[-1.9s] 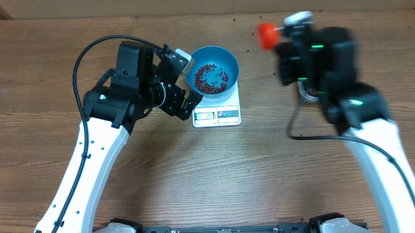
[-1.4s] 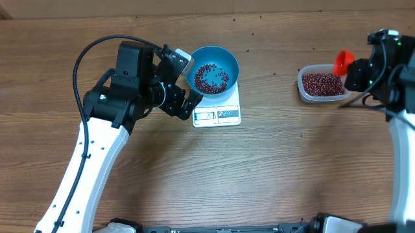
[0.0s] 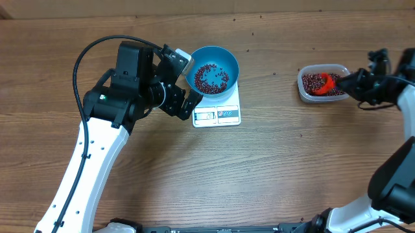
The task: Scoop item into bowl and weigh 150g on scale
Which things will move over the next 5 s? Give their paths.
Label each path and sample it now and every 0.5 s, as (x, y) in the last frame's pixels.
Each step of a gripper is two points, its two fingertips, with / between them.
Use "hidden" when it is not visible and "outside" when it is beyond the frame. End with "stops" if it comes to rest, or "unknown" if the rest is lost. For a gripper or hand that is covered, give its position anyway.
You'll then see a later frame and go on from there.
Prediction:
red measuring scoop: (326, 83) (304, 75) (282, 67) (251, 62) (222, 62) hidden hidden (265, 49) (332, 59) (328, 80) (321, 85)
robot's right gripper: (338, 83)/(338, 83) (356, 80)/(356, 80) (326, 70)/(326, 71) (269, 63)/(269, 63) (232, 65)/(233, 65) (221, 67)/(221, 67) (222, 67)/(223, 67) (276, 51)/(276, 51) (340, 66)/(340, 66) (335, 81)/(335, 81) (326, 82)/(326, 82)

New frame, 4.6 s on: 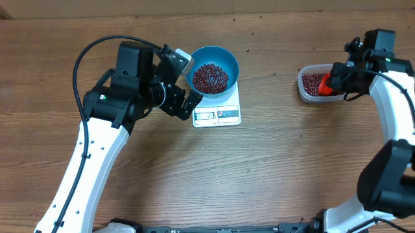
red measuring scoop: (327, 84) (320, 85) (316, 80) (313, 74) (311, 68) (248, 66) (222, 78) (215, 69) hidden (215, 64) (305, 45)
robot's right gripper: (333, 81)/(333, 81) (324, 82)/(324, 82) (319, 82)/(319, 82) (344, 82)/(344, 82) (327, 72)/(327, 72) (266, 67)/(266, 67) (235, 75)/(235, 75) (223, 74)/(223, 73) (227, 72)/(227, 72) (227, 70)/(227, 70) (315, 54)/(315, 54)

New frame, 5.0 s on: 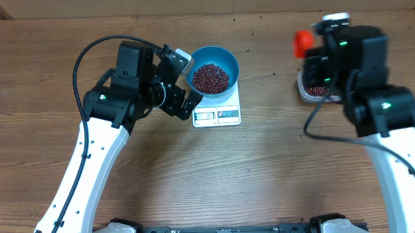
red measuring scoop: (305, 45) hidden (328, 93) (324, 91) (317, 88) (316, 85) (321, 83) (322, 78) (308, 73) (261, 74) (233, 76)
robot's right gripper: (315, 54)/(315, 54) (327, 73)/(328, 73) (330, 83)/(330, 83) (320, 87)/(320, 87) (314, 88)/(314, 88) (322, 82)/(322, 82) (330, 83)/(330, 83) (348, 82)/(348, 82) (328, 75)/(328, 75) (276, 73)/(276, 73) (248, 77)/(248, 77)

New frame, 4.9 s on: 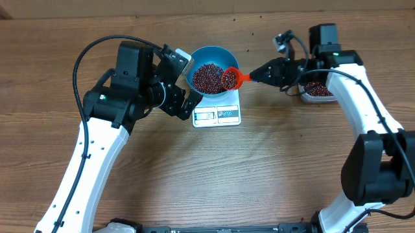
red measuring scoop: (235, 78) (224, 67) (221, 62) hidden hidden hidden hidden (225, 57) (313, 54) (327, 78) (320, 84)
robot's right gripper: (251, 77)/(251, 77) (237, 64)/(237, 64) (229, 59)/(229, 59) (219, 67)/(219, 67) (223, 66)/(223, 66) (222, 62)/(222, 61) (223, 60)/(223, 60) (233, 63)/(233, 63) (322, 57)/(322, 57) (332, 72)/(332, 72) (321, 76)/(321, 76)

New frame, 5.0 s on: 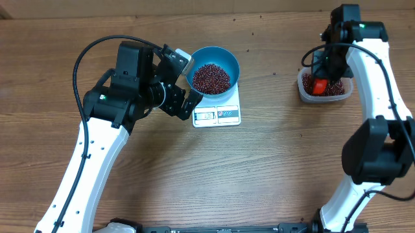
red measuring scoop: (320, 84) (311, 83) (318, 84) (327, 80) (285, 68) (243, 57) hidden hidden (225, 51) (273, 52) (328, 67)
robot's right gripper: (321, 76)/(321, 76) (312, 76)/(312, 76) (330, 79)/(330, 79) (345, 77)/(345, 77) (303, 65)/(303, 65) (253, 50)/(253, 50) (231, 47)/(232, 47) (233, 49)/(233, 49) (225, 53)/(225, 53) (280, 47)/(280, 47) (347, 62)/(347, 63)

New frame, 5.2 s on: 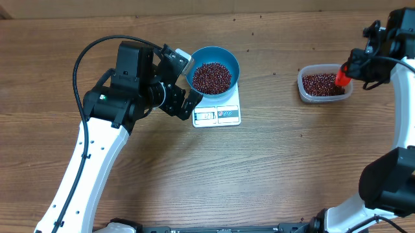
red measuring scoop: (343, 76) (339, 81) (328, 85) (318, 85) (324, 81) (324, 71) (296, 58) (249, 50) (226, 50) hidden hidden
robot's right gripper: (350, 71)/(351, 71) (342, 74)/(342, 74) (329, 80)/(329, 80) (318, 82)/(318, 82) (336, 80)/(336, 80) (350, 74)/(350, 74) (311, 63)/(311, 63) (258, 49)/(258, 49) (229, 53)/(229, 53) (227, 53)/(227, 53) (222, 57)/(222, 57)

